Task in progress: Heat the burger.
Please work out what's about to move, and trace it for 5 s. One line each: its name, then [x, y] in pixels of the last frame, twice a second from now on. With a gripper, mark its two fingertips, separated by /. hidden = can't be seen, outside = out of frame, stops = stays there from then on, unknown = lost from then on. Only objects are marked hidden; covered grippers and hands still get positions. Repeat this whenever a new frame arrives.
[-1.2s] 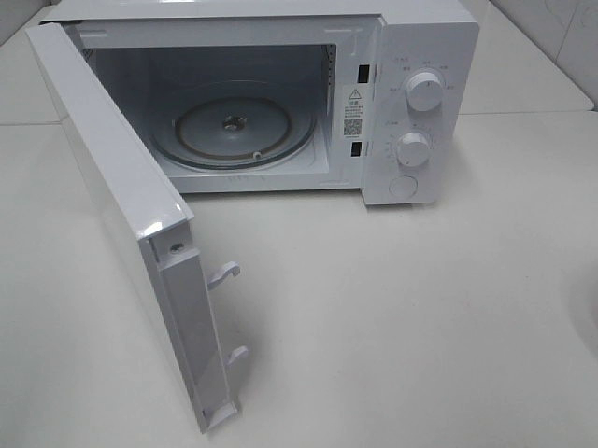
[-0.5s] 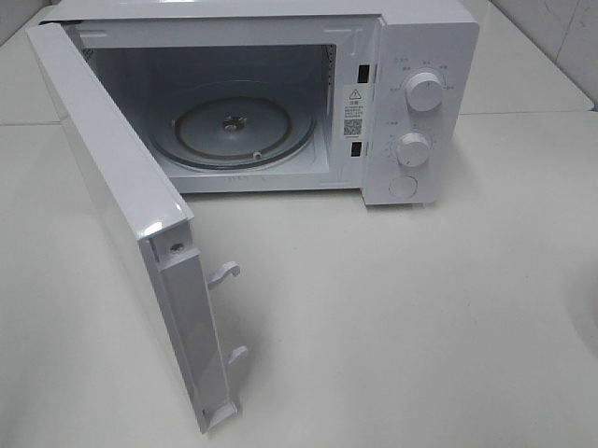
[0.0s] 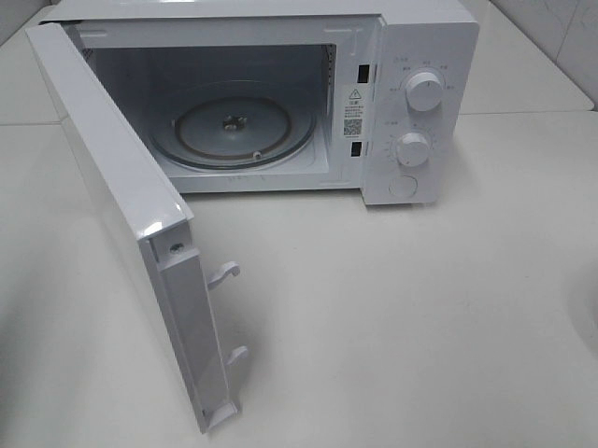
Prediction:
white microwave door: [131, 213] [131, 213] [131, 213] [134, 211] [151, 200] [179, 176] [208, 153] [216, 140] [219, 130] [221, 120] [221, 120]
black robot gripper: outside outside outside [56, 151]/[60, 196] [88, 149]/[96, 192] [109, 136]/[122, 175] [130, 124]/[149, 157] [173, 114]/[194, 149] [221, 105]/[243, 143] [269, 95]/[292, 137] [272, 110]/[296, 149]

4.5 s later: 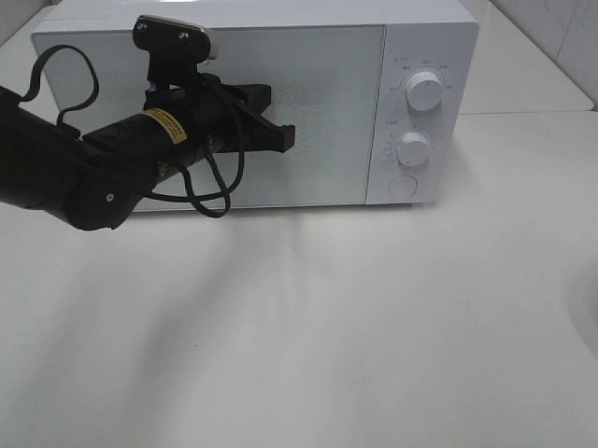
black robot gripper: [269, 95]/[292, 137] [272, 110]/[296, 149] [274, 126]/[299, 160] [242, 188]/[274, 227] [123, 181]/[158, 237] outside outside outside outside outside outside

